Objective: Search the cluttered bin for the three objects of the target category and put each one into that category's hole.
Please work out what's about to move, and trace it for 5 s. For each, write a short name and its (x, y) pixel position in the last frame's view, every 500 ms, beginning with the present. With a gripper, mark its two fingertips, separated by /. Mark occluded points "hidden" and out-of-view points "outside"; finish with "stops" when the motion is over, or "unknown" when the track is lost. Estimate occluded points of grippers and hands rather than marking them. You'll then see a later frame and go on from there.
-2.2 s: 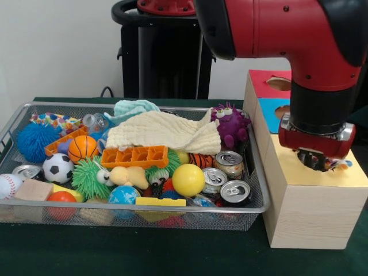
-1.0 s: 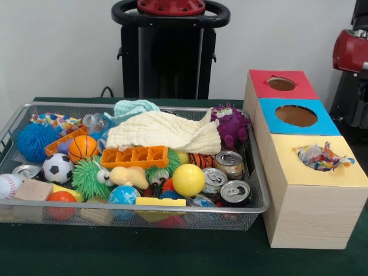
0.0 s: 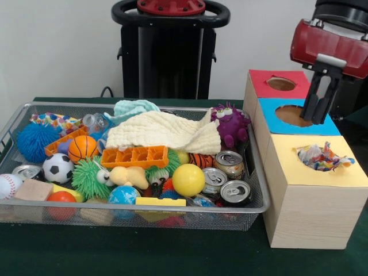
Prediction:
gripper: (305, 119)/(305, 119) (300, 121)/(300, 121) (307, 124)/(307, 124) (313, 132)/(313, 132) (314, 143)/(314, 143) (316, 148)/(316, 148) (300, 151)/(300, 151) (297, 153)/(297, 153) (293, 151)/(293, 151) (306, 142)/(306, 142) (326, 133)/(326, 133)

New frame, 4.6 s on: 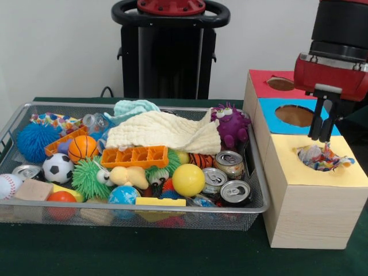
gripper: (310, 139)/(310, 139) (328, 133)/(328, 133) (334, 132)/(334, 132) (327, 132)/(327, 132) (313, 137)/(313, 137) (303, 140)/(303, 140) (316, 139)/(316, 139) (322, 142)/(322, 142) (324, 144)/(324, 144) (324, 144)/(324, 144) (319, 142)/(319, 142)

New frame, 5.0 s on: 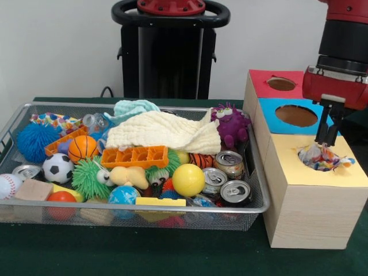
gripper: (319, 142)/(319, 142) (311, 155)/(311, 155) (311, 175)/(311, 175) (302, 185)/(302, 185) (302, 187)/(302, 187) (297, 179)/(297, 179) (315, 157)/(315, 157) (329, 149)/(329, 149) (331, 146)/(331, 146) (324, 143)/(324, 143) (315, 133)/(315, 133)

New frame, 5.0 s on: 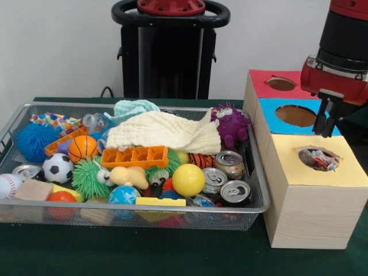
gripper: (315, 133)/(315, 133) (316, 139)/(316, 139) (311, 141)/(311, 141) (265, 127)/(265, 127) (188, 126)/(188, 126) (101, 136)/(101, 136) (54, 123)/(54, 123) (59, 112)/(59, 112) (76, 115)/(76, 115) (79, 120)/(79, 120) (72, 120)/(72, 120)

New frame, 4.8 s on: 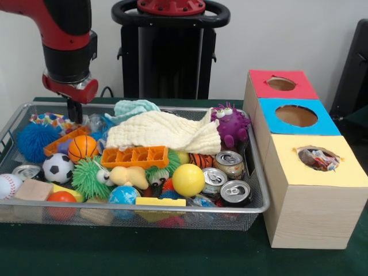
large crumpled polka-dot paper: (57, 124) (57, 123) (56, 123) (55, 123) (55, 124) (55, 124) (55, 122) (57, 120) (61, 121) (85, 122) (152, 122)
gripper: (75, 121)/(75, 121) (71, 120)/(71, 120) (76, 123)/(62, 117) (78, 123)/(62, 117) (79, 127)/(63, 122) (77, 129)/(65, 125) (72, 128)/(72, 128) (73, 125)/(73, 125) (72, 120)/(72, 120) (90, 116)/(90, 116) (160, 113)/(160, 113)

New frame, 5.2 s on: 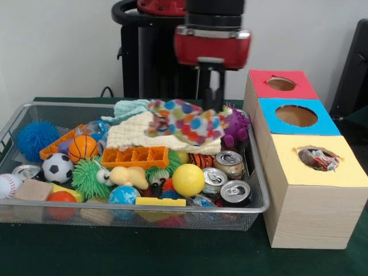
large crumpled polka-dot paper: (187, 122) (263, 120) (297, 127) (286, 144) (282, 145) (294, 139) (302, 141) (303, 142) (297, 145) (293, 147) (292, 148)
gripper: (201, 111)/(201, 111) (289, 108)/(289, 108) (322, 117)/(322, 117) (312, 133)/(312, 133) (296, 145)/(296, 145) (310, 148)/(310, 148) (323, 153)/(323, 153) (325, 158)/(325, 158) (329, 164)/(306, 158) (328, 164)/(304, 157) (328, 164)/(304, 156)

